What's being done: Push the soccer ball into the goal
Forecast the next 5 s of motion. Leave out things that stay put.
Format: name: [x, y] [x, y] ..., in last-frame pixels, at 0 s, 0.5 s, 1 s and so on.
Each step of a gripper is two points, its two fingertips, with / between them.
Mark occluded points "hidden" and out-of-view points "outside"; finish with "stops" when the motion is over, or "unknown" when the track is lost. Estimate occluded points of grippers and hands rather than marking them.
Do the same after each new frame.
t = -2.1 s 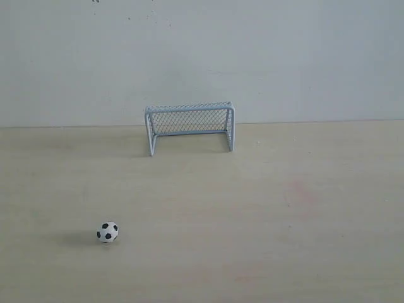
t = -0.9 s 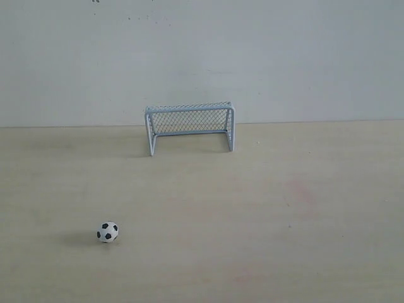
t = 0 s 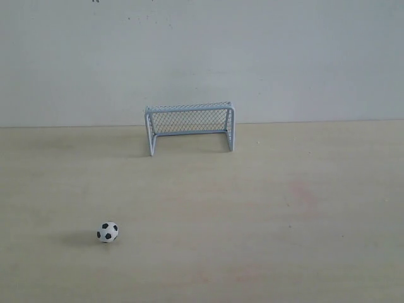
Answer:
small black and white soccer ball: [107, 232] [107, 232] [107, 232] [107, 232] [107, 232] [107, 232] [107, 232] hidden hidden [196, 153] [194, 134]
robot's left gripper: outside [14, 231]/[15, 235] [50, 275]/[49, 278] [8, 242]/[6, 245] [59, 257]/[57, 259] [76, 246]/[73, 248] [75, 244]/[73, 246] [86, 253]/[84, 256] [135, 190]/[133, 192] [100, 22]/[101, 26] outside

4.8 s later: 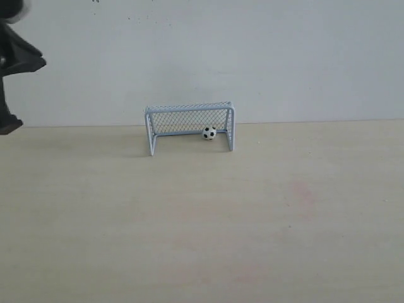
small black and white soccer ball: [209, 133] [172, 137] [165, 141] [172, 145] [179, 150] [186, 152] [182, 158] [174, 164] [163, 173] [145, 181] [122, 194]
robot's left gripper: [26, 52]/[28, 56] outside outside outside outside outside outside outside outside outside outside

